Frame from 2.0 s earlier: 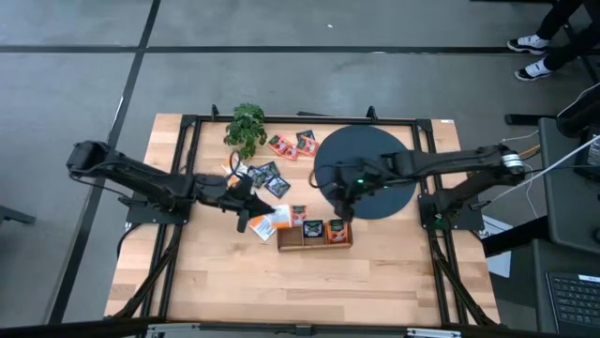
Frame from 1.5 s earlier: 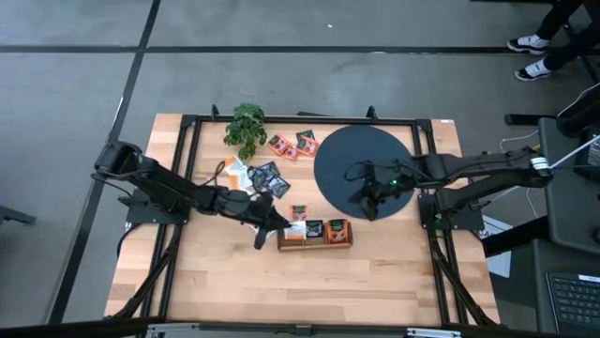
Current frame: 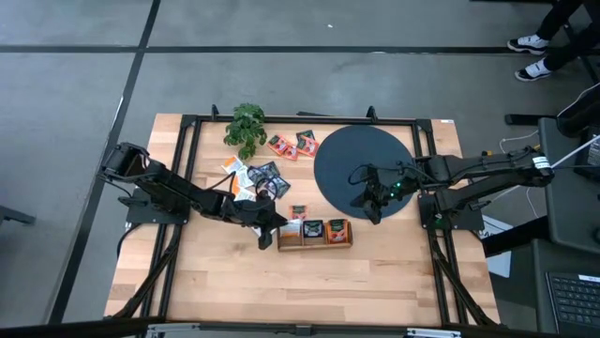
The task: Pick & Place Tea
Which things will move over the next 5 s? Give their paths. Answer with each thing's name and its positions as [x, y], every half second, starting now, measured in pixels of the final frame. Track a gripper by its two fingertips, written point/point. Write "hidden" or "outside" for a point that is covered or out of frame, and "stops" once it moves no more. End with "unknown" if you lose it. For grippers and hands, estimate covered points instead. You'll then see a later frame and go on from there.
robot's left gripper: [288, 221]/[288, 224] [288, 204]/[289, 207] [274, 189]/[275, 191] [272, 180]/[272, 180] [270, 182]/[270, 182] [269, 189]/[269, 189] [269, 189]/[269, 189] [271, 189]/[271, 189] [272, 189]/[272, 189] [272, 190]/[272, 190] [276, 175]/[276, 175]
robot's right gripper: [351, 205]/[351, 205] [350, 206]/[351, 204] [338, 193]/[338, 192] [323, 177]/[324, 176] [307, 189]/[310, 184] [293, 185]/[297, 180] [295, 184]/[300, 181] [292, 186]/[298, 184] [289, 188]/[293, 187] [293, 191]/[293, 191] [295, 185]/[295, 185]

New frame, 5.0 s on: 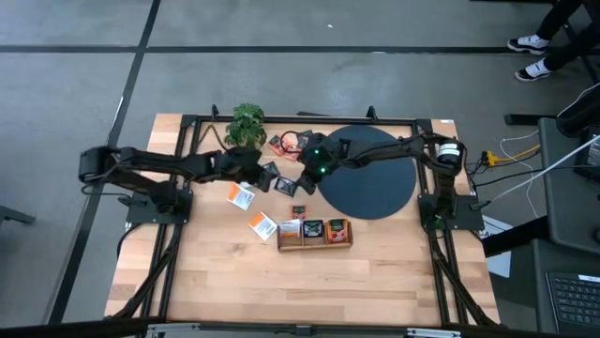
dark blue tea packet: [286, 187] [284, 182] [278, 177] [277, 176] [279, 157] [281, 138] [282, 133] [291, 133] [293, 136] [302, 153] [310, 171]
robot's left gripper: [276, 175]/[276, 175] [276, 167]/[278, 169] [277, 173]/[279, 178] [280, 172]/[280, 172] [282, 151]/[282, 151] [279, 131]/[279, 131] [282, 128]/[282, 128] [292, 128]/[292, 128] [294, 132]/[294, 133] [296, 140]/[296, 142] [299, 160]/[298, 164]
robot's right gripper: [295, 185]/[295, 185] [294, 179]/[294, 179] [287, 175]/[287, 175] [287, 175]/[287, 174] [297, 181]/[298, 177] [297, 149]/[298, 143] [294, 142]/[294, 136] [294, 143]/[295, 139] [295, 143]/[295, 143] [304, 158]/[304, 158] [317, 180]/[317, 180]

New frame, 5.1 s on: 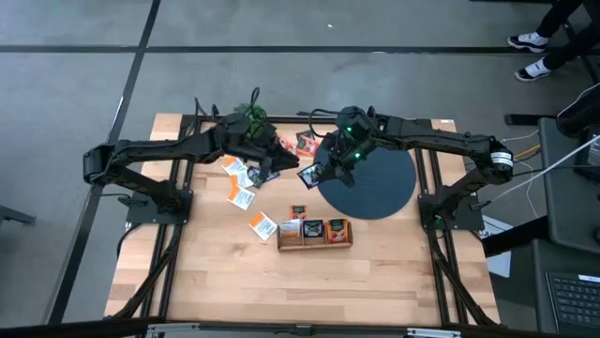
dark blue tea packet: [312, 175] [309, 172] [307, 169] [305, 166] [303, 162] [299, 155] [300, 158] [304, 169] [309, 185] [313, 209] [313, 227]
robot's left gripper: [298, 160]/[298, 165] [299, 170]/[299, 174] [303, 171]/[303, 172] [301, 174]/[301, 174] [297, 162]/[297, 162] [294, 159]/[294, 159] [294, 159]/[294, 159] [295, 166]/[295, 167] [294, 186]/[294, 187] [291, 205]/[291, 206] [287, 226]/[286, 227]
robot's right gripper: [318, 181]/[318, 181] [313, 177]/[313, 177] [313, 177]/[313, 177] [315, 174]/[315, 172] [313, 174]/[314, 167] [306, 153]/[308, 147] [303, 149]/[304, 145] [305, 155]/[305, 155] [316, 184]/[316, 184] [318, 205]/[318, 204] [316, 230]/[316, 230]

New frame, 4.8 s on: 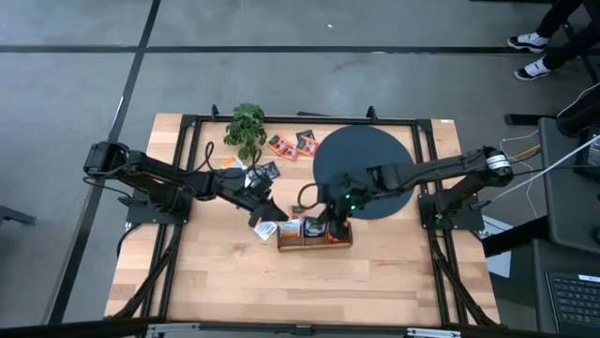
white and orange tea packet: [263, 225] [263, 225] [263, 225] [263, 225] [263, 225] [263, 225] [263, 225] [263, 225] [265, 223] [268, 211] [272, 198]
robot's left gripper: [288, 220]/[288, 221] [286, 232]/[285, 233] [285, 234]/[285, 235] [285, 234]/[285, 235] [285, 234]/[285, 235] [285, 233]/[285, 235] [276, 241]/[276, 242] [261, 229]/[262, 231] [255, 226]/[256, 227] [261, 211]/[263, 212] [268, 197]/[270, 198]
robot's right gripper: [318, 222]/[318, 222] [314, 231]/[314, 231] [315, 231]/[315, 231] [314, 220]/[314, 220] [314, 220]/[314, 220] [314, 222]/[314, 218] [312, 224]/[313, 220] [302, 223]/[303, 219] [300, 222]/[300, 218] [302, 213]/[303, 209] [298, 187]/[300, 185]

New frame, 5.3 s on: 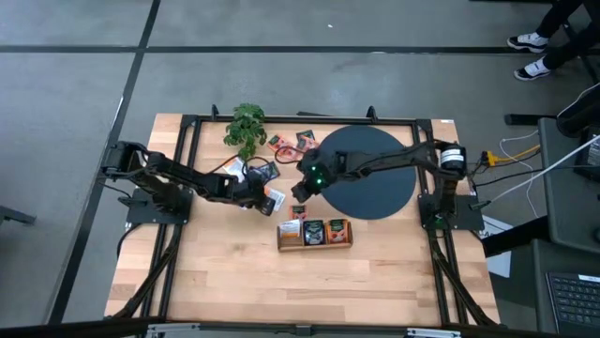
white and orange tea packet: [272, 198] [275, 199] [279, 198] [287, 201] [287, 201] [288, 202] [288, 202] [288, 202] [287, 195] [286, 184] [287, 180]
robot's left gripper: [267, 201]/[269, 201] [269, 202]/[269, 202] [273, 202]/[273, 202] [279, 207]/[279, 207] [279, 207]/[279, 207] [279, 208]/[279, 208] [279, 207]/[279, 207] [280, 207]/[280, 207] [281, 206]/[281, 207] [277, 184]/[278, 185] [270, 173]/[273, 179]
robot's right gripper: [293, 197]/[296, 195] [290, 193]/[293, 192] [293, 191]/[296, 189] [301, 193]/[305, 191] [298, 200]/[301, 199] [299, 201]/[302, 200] [299, 202]/[302, 201] [299, 203]/[299, 203] [299, 198]/[299, 198] [297, 177]/[297, 177] [296, 175]/[296, 175]

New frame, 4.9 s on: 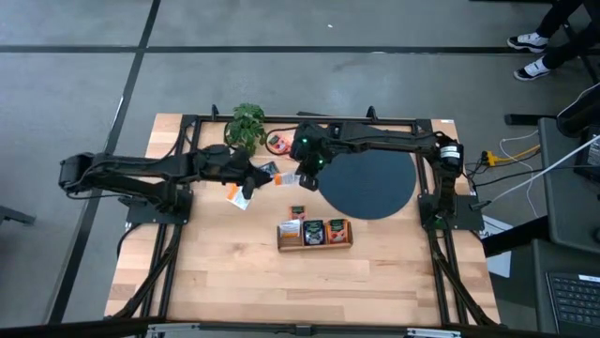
white and orange tea packet: [287, 179] [286, 183] [283, 183] [278, 183] [282, 177] [286, 170] [291, 162] [298, 158] [300, 161] [306, 173] [309, 187]
robot's left gripper: [270, 175]/[272, 179] [269, 172]/[273, 179] [271, 175]/[275, 183] [274, 178]/[275, 181] [275, 178]/[275, 178] [283, 160]/[283, 160] [287, 161]/[287, 161] [293, 158]/[293, 158] [293, 158]/[293, 159] [294, 164]/[293, 167] [286, 140]/[286, 143]
robot's right gripper: [297, 173]/[297, 173] [295, 177]/[295, 177] [291, 177]/[291, 177] [289, 176]/[289, 176] [290, 178]/[291, 174] [311, 172]/[312, 164] [307, 158]/[307, 150] [307, 159]/[307, 153] [307, 157]/[306, 157] [312, 176]/[312, 176] [316, 184]/[316, 184]

